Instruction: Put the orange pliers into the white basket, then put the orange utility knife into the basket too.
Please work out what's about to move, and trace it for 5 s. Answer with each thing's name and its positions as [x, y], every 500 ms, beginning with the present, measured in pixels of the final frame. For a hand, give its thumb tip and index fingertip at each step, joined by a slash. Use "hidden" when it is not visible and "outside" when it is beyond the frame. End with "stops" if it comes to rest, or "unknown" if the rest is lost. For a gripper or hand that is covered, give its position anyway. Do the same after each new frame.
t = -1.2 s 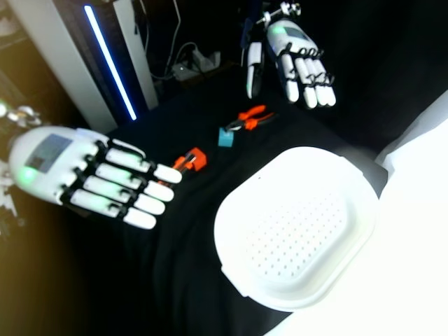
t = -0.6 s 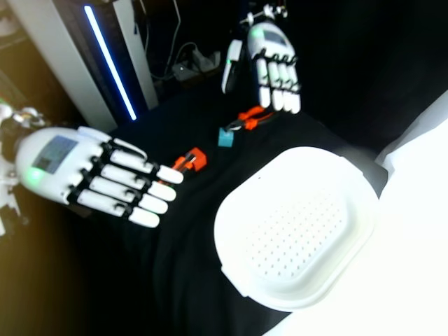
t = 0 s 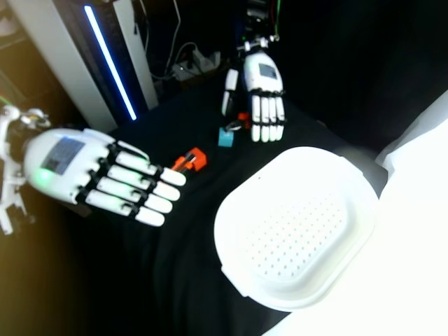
orange pliers: [250, 119] [251, 115] [256, 105] [280, 108] [286, 160] [286, 183] [284, 190] stops
orange and black utility knife: [166, 185] [166, 185] [166, 185] [166, 185] [166, 185] [166, 185] [166, 185] [166, 186] [156, 187] [176, 182] [203, 175]
left robot hand: [148, 158]/[185, 181] [148, 158]/[185, 181] [148, 158]/[185, 181] [149, 159]/[186, 182] [152, 159]/[189, 181] [154, 156]/[192, 176] [157, 153]/[195, 170] [166, 160]/[199, 174] [167, 171]/[185, 179] [187, 163]/[208, 168] [214, 150]/[242, 154]
right robot hand: [225, 115]/[255, 140] [234, 117]/[246, 131] [236, 106]/[248, 115] [261, 109]/[276, 121] [274, 164]/[295, 182] [262, 171]/[298, 200] [250, 133]/[305, 162] [247, 93]/[286, 104] [253, 89]/[293, 99] stops

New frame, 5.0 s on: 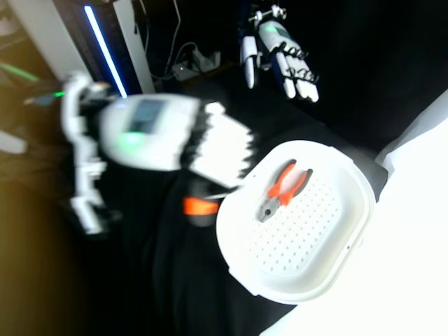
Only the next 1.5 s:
orange and black utility knife: [203, 175] [247, 213] [256, 228] [253, 228]
left robot hand: [214, 150]/[242, 154] [261, 172]/[299, 184] [272, 174]/[315, 190] [236, 116]/[279, 126]
right robot hand: [251, 87]/[291, 97] [249, 90]/[288, 102] [249, 91]/[289, 103] [254, 85]/[301, 92]

